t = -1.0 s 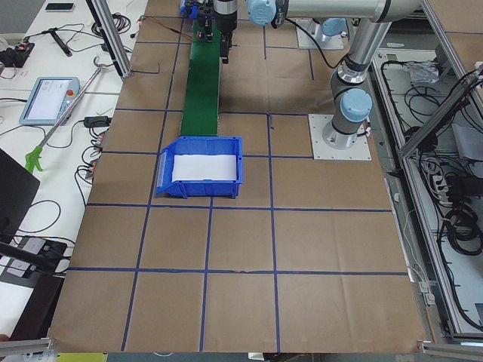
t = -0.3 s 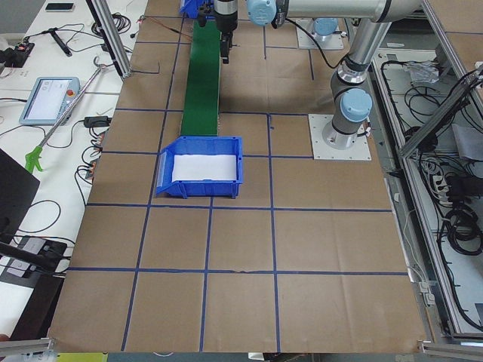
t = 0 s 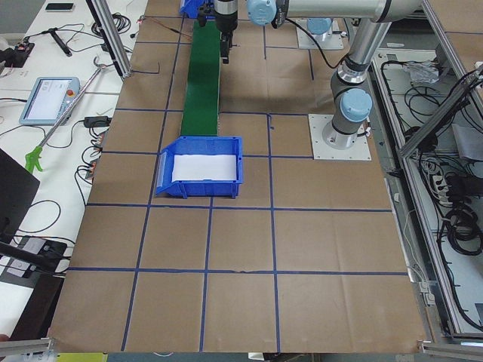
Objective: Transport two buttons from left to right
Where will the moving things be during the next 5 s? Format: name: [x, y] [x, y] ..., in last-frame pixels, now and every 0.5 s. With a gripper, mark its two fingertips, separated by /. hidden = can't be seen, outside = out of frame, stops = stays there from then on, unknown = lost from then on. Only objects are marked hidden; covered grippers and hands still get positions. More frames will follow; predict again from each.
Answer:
robot's right gripper: outside outside outside outside [211, 0]/outside [209, 3]/outside [208, 0]/outside outside outside outside outside

